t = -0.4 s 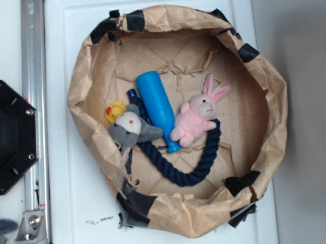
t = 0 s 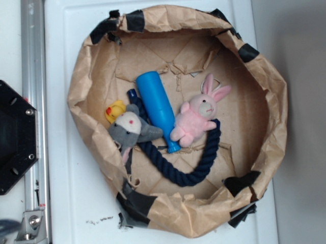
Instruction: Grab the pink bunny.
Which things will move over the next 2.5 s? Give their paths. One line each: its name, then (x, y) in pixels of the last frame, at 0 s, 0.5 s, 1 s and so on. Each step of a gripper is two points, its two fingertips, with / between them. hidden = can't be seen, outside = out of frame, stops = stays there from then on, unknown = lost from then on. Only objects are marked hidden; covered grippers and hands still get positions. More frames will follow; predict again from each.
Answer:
pink plush bunny: (198, 114) (198, 114) (198, 114) (201, 118) (193, 112) (176, 78)
gray plush animal: (132, 132) (132, 132) (132, 132) (137, 136) stops
blue plastic bottle: (157, 106) (157, 106) (157, 106) (165, 108) (164, 108) (166, 106)
robot's right gripper: outside (120, 68)/(145, 121) (183, 92)/(202, 135) (206, 118)/(210, 152) (202, 99)/(204, 133) (197, 64)/(200, 110)

